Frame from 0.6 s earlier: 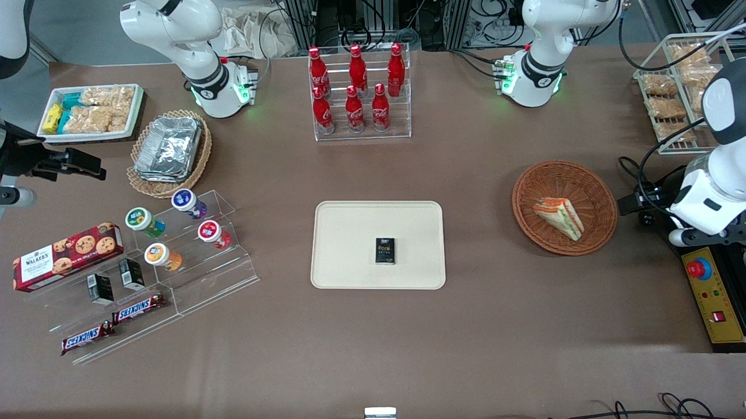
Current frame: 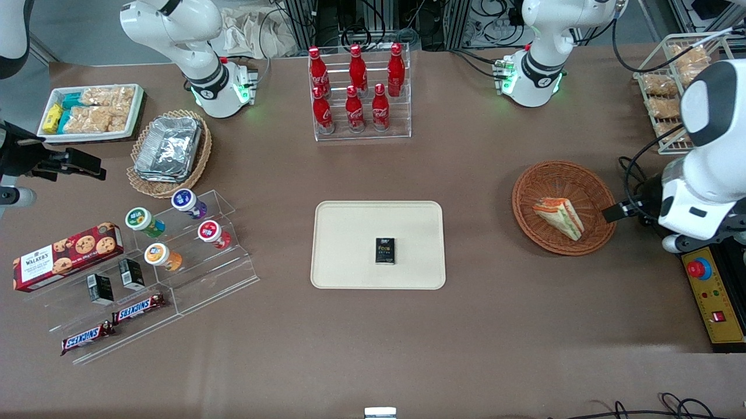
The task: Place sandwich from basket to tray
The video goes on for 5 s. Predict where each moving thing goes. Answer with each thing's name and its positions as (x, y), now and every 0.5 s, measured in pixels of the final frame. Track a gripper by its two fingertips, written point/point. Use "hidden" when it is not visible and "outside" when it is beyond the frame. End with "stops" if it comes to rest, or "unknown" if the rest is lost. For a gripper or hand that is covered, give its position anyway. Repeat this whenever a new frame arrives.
wrapped triangular sandwich: (559, 216) (559, 216) (559, 216) (559, 216) (559, 216) (559, 216) (562, 217) (574, 217) (533, 222) (474, 232) (437, 242)
gripper: (608, 218)/(647, 204) (582, 234)/(602, 205) (562, 234)/(576, 206) (560, 228)/(574, 201) (559, 225)/(570, 201) (560, 218)/(563, 212) (561, 218)/(563, 214) (577, 213)/(580, 209) (549, 216)/(554, 213) (465, 222)/(470, 220) (427, 235)/(432, 234)

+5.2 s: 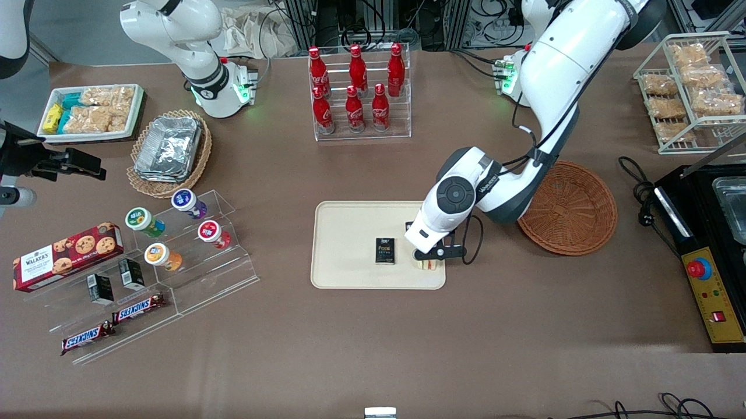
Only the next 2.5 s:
gripper: (424, 234)/(428, 234) (416, 238)/(438, 236) (476, 232)/(514, 221) (573, 236)/(614, 225) (633, 237)/(675, 230) (634, 239)/(676, 233)

